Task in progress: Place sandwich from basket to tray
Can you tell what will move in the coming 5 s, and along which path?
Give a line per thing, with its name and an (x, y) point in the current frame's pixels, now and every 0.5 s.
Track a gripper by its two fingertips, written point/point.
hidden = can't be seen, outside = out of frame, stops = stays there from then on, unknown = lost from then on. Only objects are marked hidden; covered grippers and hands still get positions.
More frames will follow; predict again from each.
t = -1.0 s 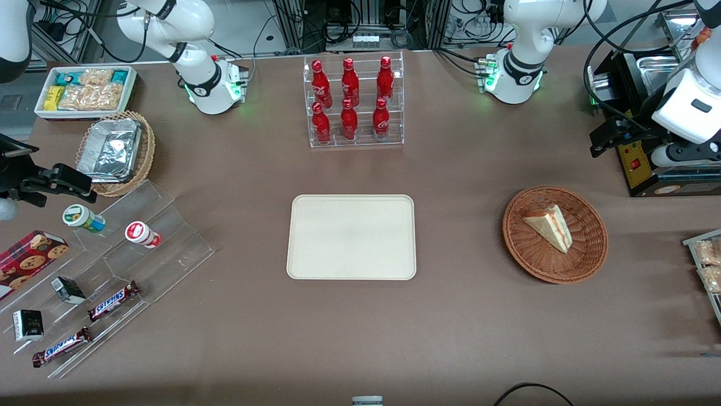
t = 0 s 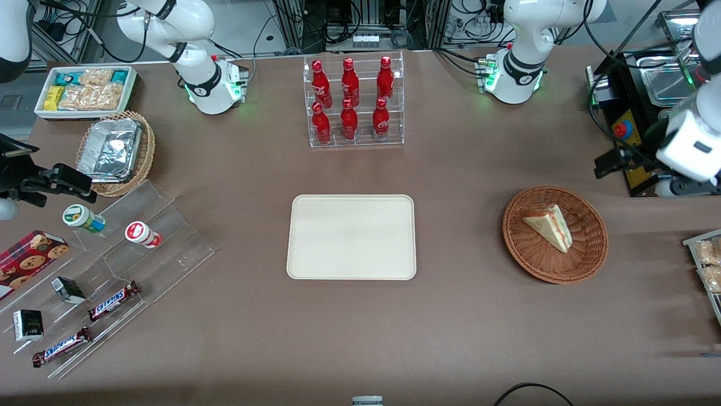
gripper: (599, 174)/(644, 167) (601, 205)/(636, 190) (589, 221)/(615, 200) (561, 230)/(582, 207) (550, 235)/(568, 213) (544, 233)/(559, 213) (549, 228)/(556, 219) (534, 236)/(544, 227) (459, 236)/(471, 231) (421, 235)/(432, 234) (386, 234)/(397, 235)

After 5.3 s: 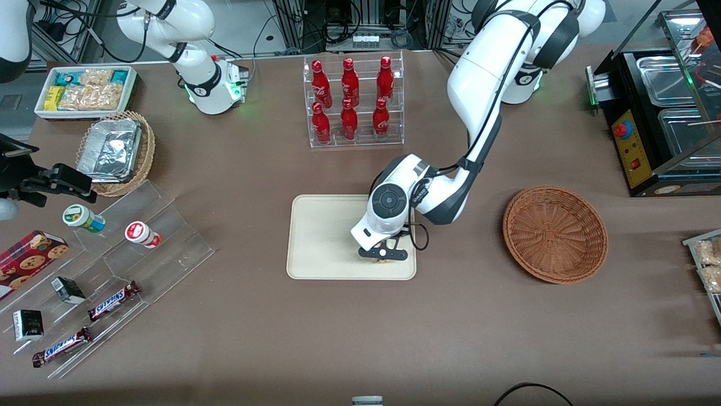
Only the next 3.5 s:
gripper: (379, 235)/(390, 236) (376, 237)/(389, 238) (373, 239)/(404, 240) (453, 233)/(491, 226) (558, 223)/(597, 213) (597, 187)/(636, 177) (606, 165)/(652, 158) (608, 152)/(654, 147)

